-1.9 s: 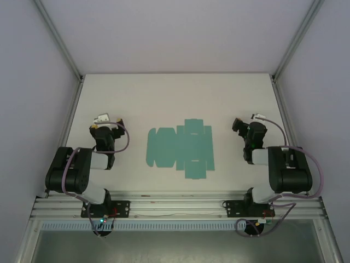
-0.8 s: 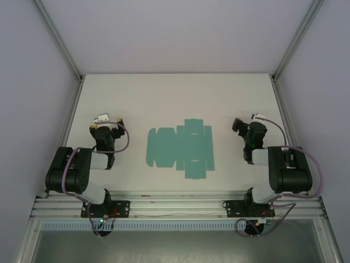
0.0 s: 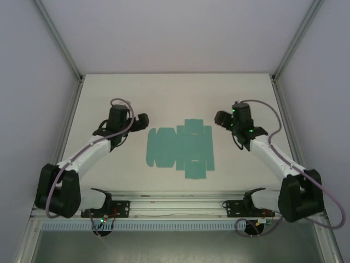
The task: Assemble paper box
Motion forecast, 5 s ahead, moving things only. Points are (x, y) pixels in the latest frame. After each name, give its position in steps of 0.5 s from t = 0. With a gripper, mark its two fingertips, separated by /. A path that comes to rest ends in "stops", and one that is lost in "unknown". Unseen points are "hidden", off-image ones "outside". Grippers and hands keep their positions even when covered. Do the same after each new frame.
teal paper box blank: (183, 148) (183, 148) (183, 148) (185, 147) (188, 143) (187, 140) (187, 124) (189, 109) (188, 111) (188, 116) (186, 132)
robot's left gripper: (129, 120)/(146, 117) (147, 144)/(161, 141) (150, 145)/(162, 142) (154, 143)/(164, 140) (166, 131)/(172, 129) (169, 134)/(172, 133) (169, 124)/(170, 124) (164, 119)/(164, 119) (160, 120)/(160, 120) (156, 120)/(163, 124) (132, 133)/(150, 132)
robot's right gripper: (216, 117)/(230, 118) (208, 143)/(214, 144) (209, 145)/(214, 145) (210, 144)/(213, 145) (210, 143)/(213, 144) (209, 141)/(213, 142) (205, 132)/(217, 134) (214, 120)/(220, 116) (219, 119)/(219, 119) (219, 119)/(219, 119) (210, 131)/(210, 131)

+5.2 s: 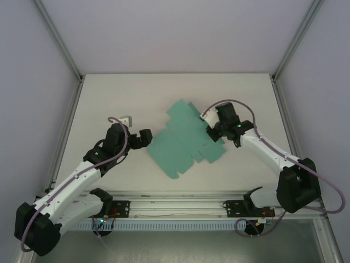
teal paper box blank: (185, 139) (185, 141) (186, 144) (185, 145) (184, 146) (183, 146) (182, 144) stops
robot's left gripper: (132, 134)/(150, 132) (153, 111)/(169, 110) (170, 112)/(180, 111) (175, 119)/(182, 118) (182, 117)/(185, 115) (168, 118)/(179, 116) (133, 134)/(149, 131) (149, 131)/(160, 132) (166, 134)/(170, 135) (172, 135)/(173, 135) (171, 132)/(171, 132)
robot's right gripper: (206, 127)/(206, 126) (193, 122)/(193, 122) (192, 120)/(192, 119) (192, 119)/(192, 119) (193, 121)/(193, 121) (192, 120)/(192, 120) (195, 118)/(195, 118) (196, 120)/(196, 120) (194, 121)/(194, 121) (195, 120)/(195, 120) (192, 122)/(192, 122)

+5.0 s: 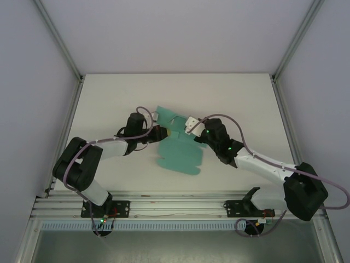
teal paper box blank: (182, 142) (181, 148) (179, 147) (184, 148) (182, 146) (182, 146) (183, 147) stops
robot's left gripper: (171, 132)/(171, 132) (168, 138)/(169, 138) (148, 137)/(163, 131) (138, 113)/(156, 110) (139, 116)/(154, 116) (143, 116)/(156, 118) (156, 125)/(162, 127) (163, 127)/(163, 127) (171, 132)/(171, 132) (170, 134)/(174, 136) (138, 123)/(157, 127)
robot's right gripper: (192, 122)/(192, 122) (184, 134)/(184, 134) (187, 129)/(187, 129) (184, 127)/(184, 127) (182, 126)/(182, 126) (183, 127)/(183, 127) (184, 126)/(184, 126) (187, 126)/(187, 126) (187, 126)/(187, 126) (186, 127)/(186, 127) (184, 129)/(184, 128)

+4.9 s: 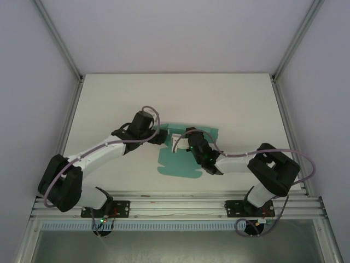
robot's left gripper: (147, 126)/(165, 132) (138, 122)/(153, 124) (155, 135)/(166, 140) (156, 128)/(168, 134) (156, 128)/(168, 134) (159, 131)/(171, 138) (165, 128)/(176, 135) (166, 128)/(178, 138) (174, 131)/(182, 140) (176, 132)/(178, 134) (175, 130)/(181, 137)

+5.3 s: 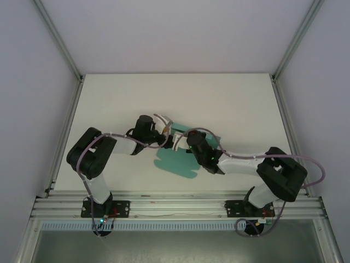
teal paper box blank: (185, 148) (186, 147) (186, 145) (186, 144) (185, 145) (184, 144) (184, 142) (184, 140) (184, 139) (179, 143) (179, 144)
robot's left gripper: (172, 128)/(180, 138) (176, 129)/(180, 133) (177, 127)/(182, 130) (177, 127)/(182, 131) (158, 122)/(172, 130) (159, 126)/(169, 131) (169, 123)/(179, 130) (174, 122)/(178, 125) (174, 119)/(177, 120) (168, 121)/(180, 125) (148, 119)/(165, 124)
robot's right gripper: (186, 132)/(186, 132) (185, 131)/(185, 131) (186, 130)/(186, 130) (187, 128)/(187, 128) (186, 129)/(186, 128) (182, 125)/(182, 125) stops

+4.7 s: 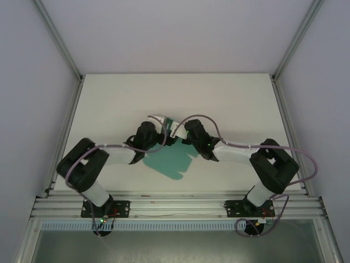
teal paper box blank: (176, 147) (181, 142) (180, 139) (180, 136) (179, 136) (176, 136) (176, 133) (176, 130) (176, 129) (171, 130) (169, 129)
robot's left gripper: (162, 123)/(178, 131) (136, 119)/(153, 119) (148, 120)/(160, 121) (161, 120)/(168, 123) (168, 118)/(168, 119) (168, 119)/(169, 119) (169, 119)/(170, 120) (171, 119)/(171, 119) (170, 113)/(171, 113) (166, 118)/(171, 118) (165, 118)/(169, 117)
robot's right gripper: (182, 126)/(182, 126) (181, 121)/(181, 121) (175, 118)/(175, 118) (175, 120)/(175, 120) (175, 121)/(175, 120) (182, 117)/(189, 98) (193, 126)/(206, 112) (192, 120)/(193, 119) (191, 117)/(192, 117) (187, 122)/(188, 121) (188, 121)/(188, 120)

